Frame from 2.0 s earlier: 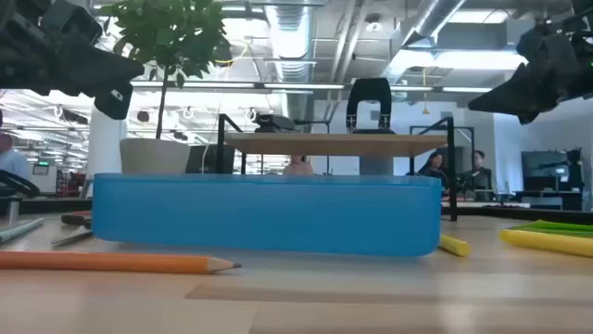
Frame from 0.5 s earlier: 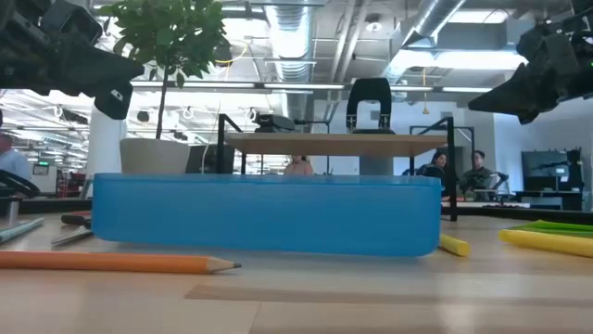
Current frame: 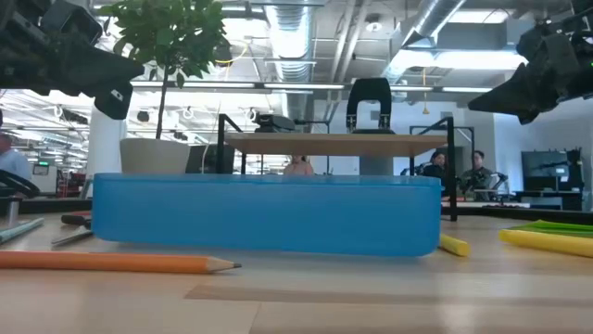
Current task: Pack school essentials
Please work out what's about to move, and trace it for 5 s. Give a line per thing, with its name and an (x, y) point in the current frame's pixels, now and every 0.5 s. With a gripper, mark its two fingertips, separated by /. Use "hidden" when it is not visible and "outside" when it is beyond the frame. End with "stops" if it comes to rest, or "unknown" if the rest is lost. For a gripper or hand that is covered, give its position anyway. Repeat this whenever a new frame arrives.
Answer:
robot's left gripper: (140, 71)/(140, 71) (140, 71)/(140, 71) (140, 71)/(140, 71) (140, 71)/(140, 71) (140, 71)/(140, 71) (147, 74)/(147, 74) (142, 97)/(142, 96) (144, 140)/(125, 130) (124, 168)/(86, 171) (115, 215)/(79, 223) (130, 198)/(94, 204)

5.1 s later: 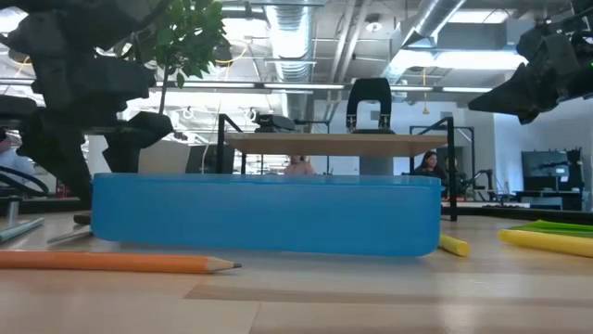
red and black scissors: (92, 226) (92, 226) (88, 225) (85, 224) (85, 222) (85, 221) (81, 217) (75, 211) (68, 204) (64, 205) (61, 208)
pale green pencil: (17, 231) (17, 231) (16, 231) (15, 231) (14, 231) (13, 232) (15, 232) (19, 232) (23, 233) (29, 232) (35, 231)
robot's left gripper: (128, 198)/(91, 204) (130, 198)/(72, 208) (111, 233)/(70, 239) (101, 229)/(80, 231) (95, 200)/(82, 201) (98, 194)/(86, 195) (111, 223)/(66, 229) (84, 231)/(70, 232) (100, 202)/(87, 203) (123, 147)/(121, 147) (136, 111)/(132, 110)

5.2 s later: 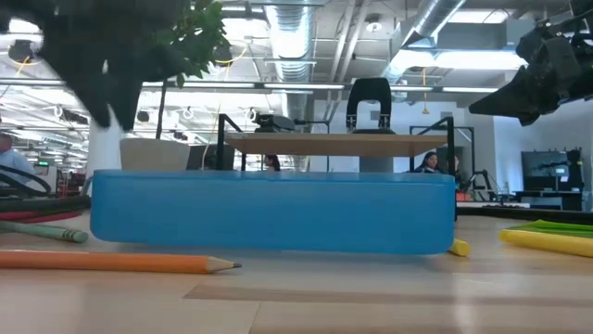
blue plastic pencil box: (272, 211) (272, 211) (272, 209) (272, 209) (272, 209) (272, 209) (272, 209) (290, 215) (282, 220) stops
red and black scissors: (60, 209) (60, 209) (61, 209) (64, 213) (68, 207) (118, 176) (176, 142) (248, 144) (234, 219) (227, 237) (227, 237)
robot's left gripper: (124, 134)/(105, 132) (112, 147)/(72, 137) (113, 203)/(66, 206) (98, 225)/(70, 227) (93, 215)/(82, 215) (112, 175)/(104, 175) (198, 114)/(189, 110) (274, 152)/(269, 148) (287, 142)/(286, 142) (289, 9)/(286, 5) outside

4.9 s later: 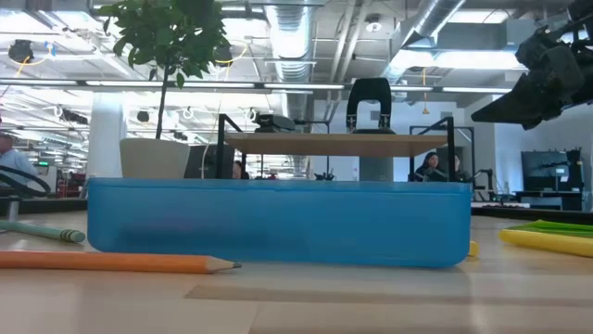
robot's right gripper: (472, 117)/(471, 117) (473, 120)/(472, 120) (468, 114)/(468, 114) (467, 110)/(467, 111) (464, 46)/(463, 49) (462, 22)/(461, 26) (420, 16)/(420, 19) (464, 60)/(465, 65) (571, 181)/(575, 191) (587, 248)/(588, 245) outside

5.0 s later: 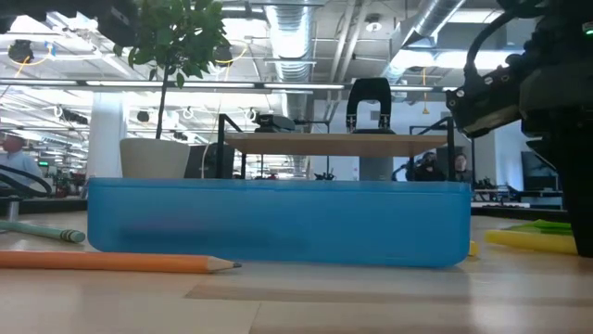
yellow highlighter: (560, 244) (531, 190) (389, 88) (315, 113) (312, 153) (292, 230) stops
robot's right gripper: outside (568, 195)/(568, 195) (339, 74)/(340, 76) (285, 104)/(285, 106) (290, 151)/(291, 153) (302, 132)/(309, 147) (526, 136)/(506, 144) outside outside outside outside

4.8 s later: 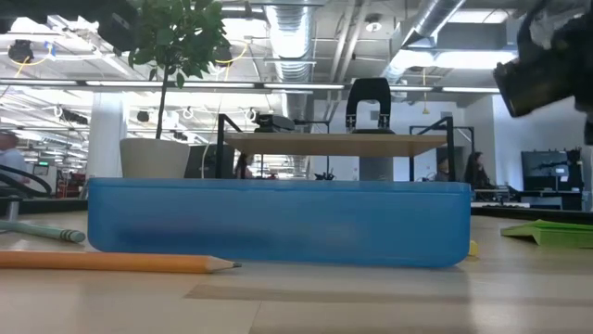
robot's right gripper: outside outside outside/(588, 182) outside outside outside (573, 178)/(573, 178) (575, 173)/(547, 173) (543, 173)/(544, 174) (533, 177)/(547, 176) outside

